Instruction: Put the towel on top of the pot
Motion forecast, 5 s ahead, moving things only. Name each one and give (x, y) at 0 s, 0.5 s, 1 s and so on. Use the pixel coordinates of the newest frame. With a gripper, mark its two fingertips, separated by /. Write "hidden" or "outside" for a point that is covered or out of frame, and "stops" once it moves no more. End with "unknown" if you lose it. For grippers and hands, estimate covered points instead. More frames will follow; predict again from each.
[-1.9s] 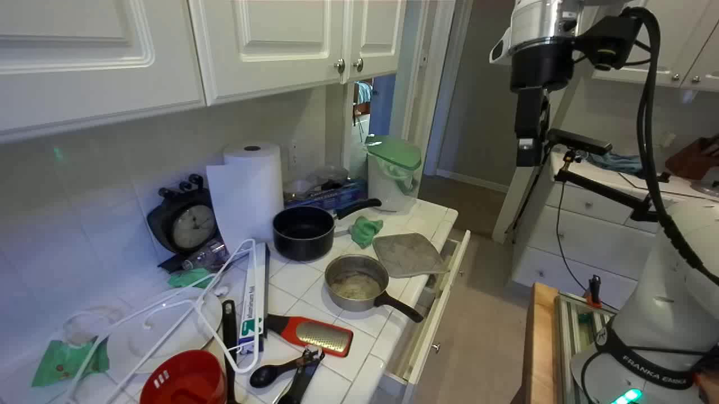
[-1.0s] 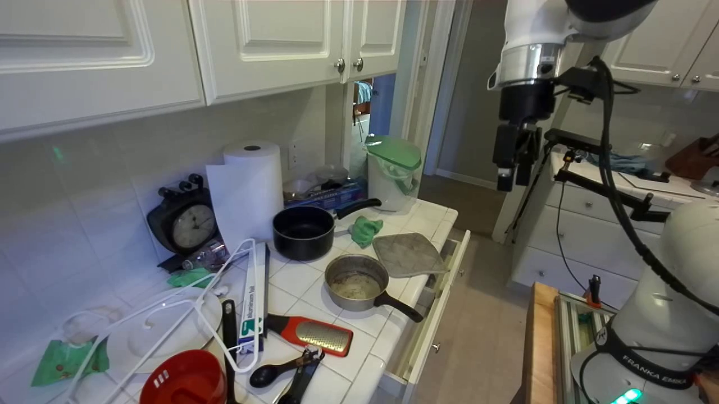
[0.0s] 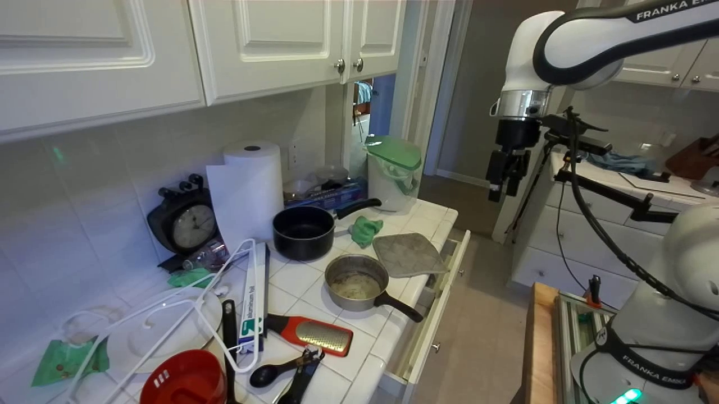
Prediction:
gripper: (511, 195)/(494, 200) (512, 196)/(494, 202) (498, 202)/(482, 213) (480, 214)/(469, 227) (480, 215)/(468, 228) (474, 233)/(467, 250) (458, 237)/(453, 256) (453, 250)/(453, 272) (452, 252)/(453, 277) stops

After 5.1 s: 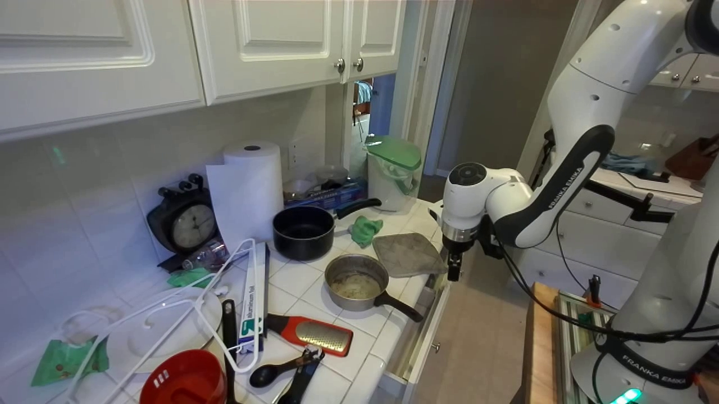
gray square towel: (408, 255) (408, 255) (408, 255) (407, 254) (406, 254) (406, 254) (405, 253) (405, 253) (404, 252) (397, 248) (390, 243)
gripper: (453, 253)/(451, 279) (445, 252)/(443, 277) (439, 252)/(436, 278) (439, 257)/(436, 275) (442, 260)/(439, 274) (443, 259)/(441, 274) (442, 266)/(442, 268) (441, 266)/(441, 268) (436, 266)/(436, 268) (430, 259)/(430, 260) (420, 241)/(420, 242)

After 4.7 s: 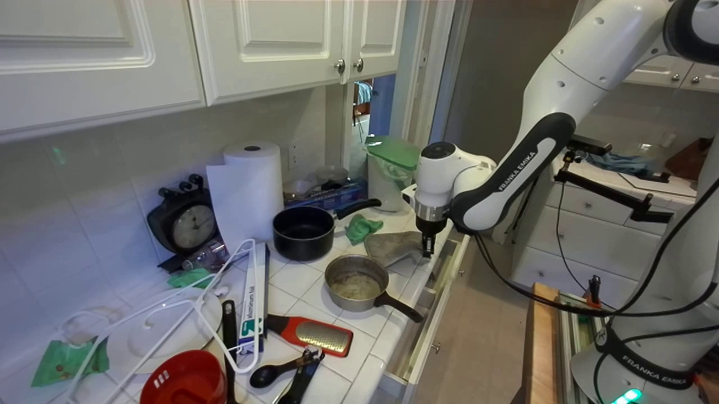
gray square towel: (394, 247) (388, 241) (383, 236) (380, 233) (375, 231) (370, 229) (361, 229) (346, 235) (335, 242) (335, 252) (335, 262)
gripper: (426, 254)/(426, 255) (419, 234)/(419, 235) (412, 221)/(412, 223) (398, 221)/(398, 223) (388, 218)/(388, 220) (385, 212)/(384, 213) (378, 212)/(377, 214) (363, 213)/(362, 215) (352, 218)/(351, 219) (353, 220)/(352, 221) (365, 237)/(365, 238)

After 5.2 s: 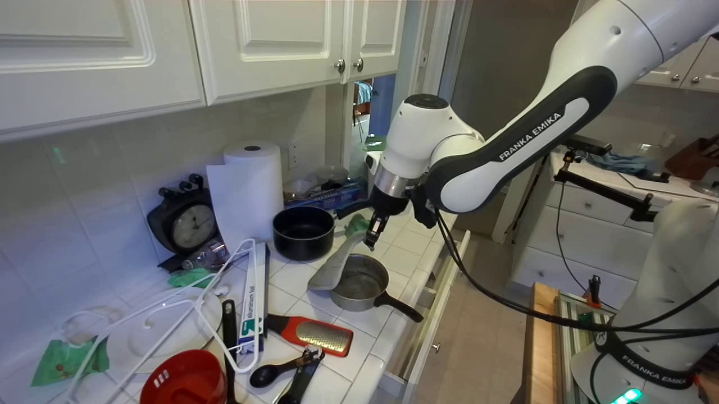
gray square towel: (335, 266) (340, 270) (343, 274) (345, 274) (350, 272) (354, 271) stops
gripper: (370, 242)/(369, 243) (381, 252)/(380, 253) (388, 263)/(387, 265) (389, 266)/(388, 268) (396, 273)/(396, 275) (400, 271)/(400, 273) (404, 269)/(404, 275) (401, 260)/(401, 283) (393, 253)/(395, 282) (392, 258)/(395, 284) (393, 267)/(395, 283)

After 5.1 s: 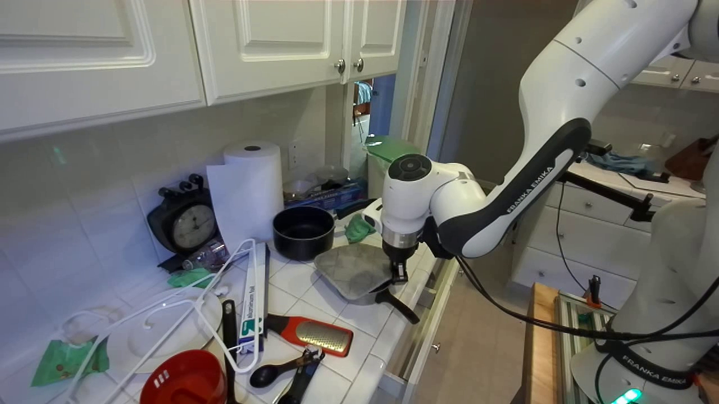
gripper: (393, 268)/(395, 282) (393, 271)/(394, 280) (393, 274)/(393, 275) (392, 273)/(392, 274) (384, 261)/(384, 263) (381, 258)/(381, 260) (380, 268)/(380, 269) (383, 282)/(383, 284) (381, 278)/(382, 279) (378, 266)/(378, 268) (382, 264)/(382, 266)

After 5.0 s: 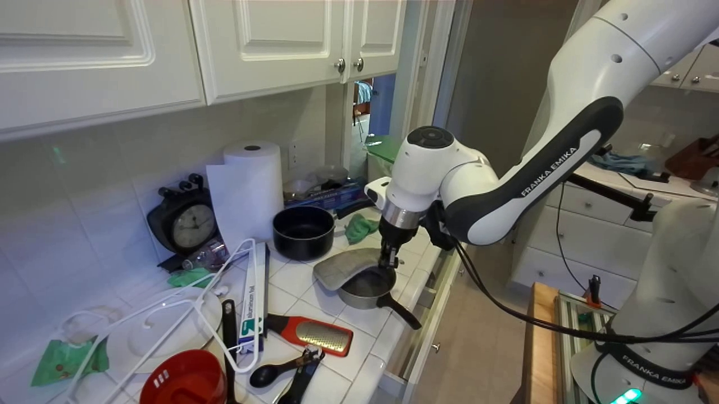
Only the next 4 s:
gray square towel: (346, 267) (353, 272) (360, 275) (365, 276) stops
gripper: (382, 264)/(382, 266) (390, 275)/(391, 276) (399, 279)/(400, 280) (403, 283)/(403, 284) (400, 276)/(403, 289) (389, 265)/(393, 292) (382, 246)/(379, 272) (385, 237)/(373, 258) (386, 236)/(374, 256)

